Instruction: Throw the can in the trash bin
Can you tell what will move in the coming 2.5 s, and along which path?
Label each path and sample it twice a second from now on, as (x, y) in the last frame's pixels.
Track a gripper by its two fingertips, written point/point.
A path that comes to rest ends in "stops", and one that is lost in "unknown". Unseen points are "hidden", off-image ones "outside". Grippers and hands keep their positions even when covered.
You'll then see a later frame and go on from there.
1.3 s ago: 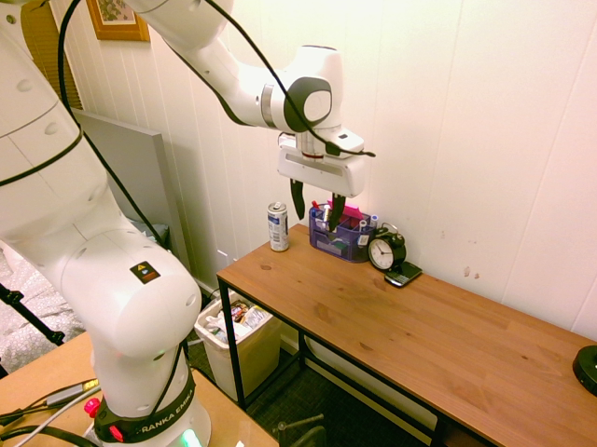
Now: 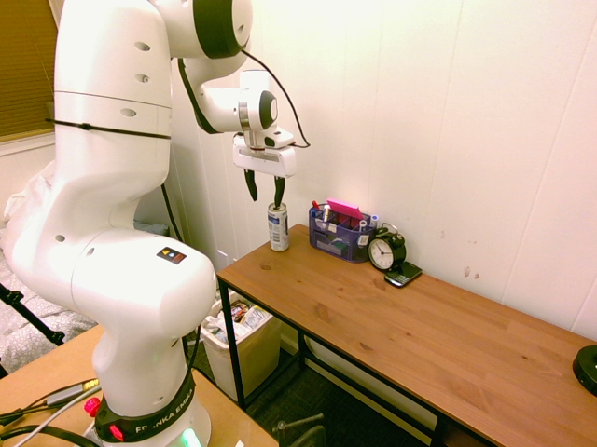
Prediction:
white and blue can: (278, 227) (278, 227) (278, 227) (273, 225) (253, 225) (229, 225)
gripper: (278, 206)/(257, 199) (288, 215)/(269, 208) (291, 221)/(271, 215) (283, 219)/(271, 215) (244, 205)/(231, 200) (229, 218)/(216, 213)

